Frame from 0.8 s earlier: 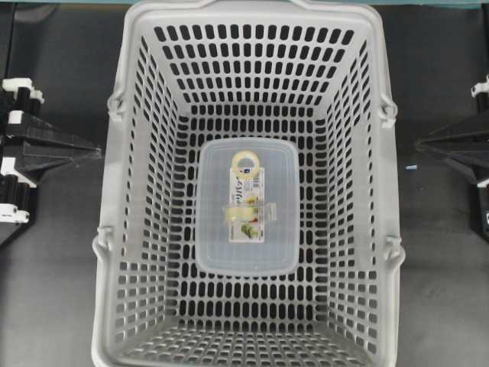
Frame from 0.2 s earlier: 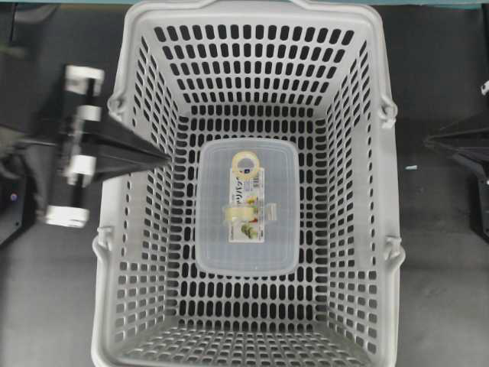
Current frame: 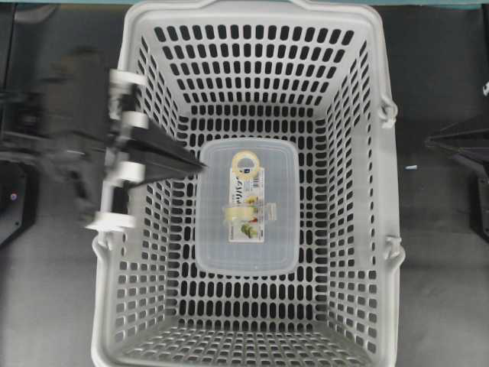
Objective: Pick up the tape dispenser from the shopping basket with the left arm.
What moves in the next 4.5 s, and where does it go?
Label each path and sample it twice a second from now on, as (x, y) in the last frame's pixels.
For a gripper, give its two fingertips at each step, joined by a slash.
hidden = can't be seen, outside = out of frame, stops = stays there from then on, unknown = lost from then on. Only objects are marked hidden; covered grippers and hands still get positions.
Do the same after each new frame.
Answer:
clear tape dispenser with yellow tape: (249, 213) (249, 213) (249, 213) (249, 213) (253, 206) (259, 196) (265, 186) stops
left gripper: (207, 166)/(206, 170) (228, 180)/(226, 197) (234, 187)/(233, 209) (241, 194)/(239, 221) (247, 191)/(244, 218) (252, 182)/(249, 207) (257, 173)/(254, 195) stops
right gripper: (426, 139)/(426, 144) (425, 128)/(429, 155) (425, 125)/(430, 158) (426, 123)/(431, 160) (427, 123)/(432, 162) (428, 124)/(434, 163) (429, 124)/(435, 163) (432, 124)/(438, 164) stops

